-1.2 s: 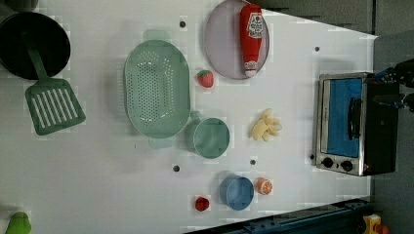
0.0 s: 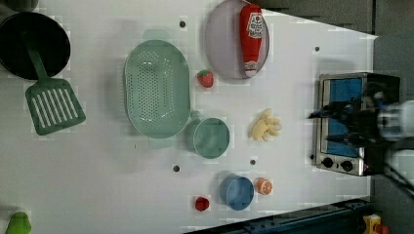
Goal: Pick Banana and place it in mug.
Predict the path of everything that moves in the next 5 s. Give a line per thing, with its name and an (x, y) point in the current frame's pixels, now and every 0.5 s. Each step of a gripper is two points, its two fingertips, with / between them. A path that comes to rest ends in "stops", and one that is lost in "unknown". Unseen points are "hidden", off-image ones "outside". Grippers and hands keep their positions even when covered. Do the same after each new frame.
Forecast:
yellow peeled plush banana: (265, 126) (265, 126) (266, 126) (276, 131) (290, 136) (307, 131) (312, 128) (276, 131) (240, 134) (211, 136) (208, 134)
black robot gripper: (307, 117)/(325, 138) (271, 123)/(289, 139) (257, 120)/(273, 132) (269, 126)/(283, 134) (284, 133)/(297, 137) (300, 127)/(317, 133) (304, 124)/(324, 132) (272, 125)/(292, 138) (241, 127)/(259, 143) (216, 126)/(235, 147) (244, 122)/(263, 146)

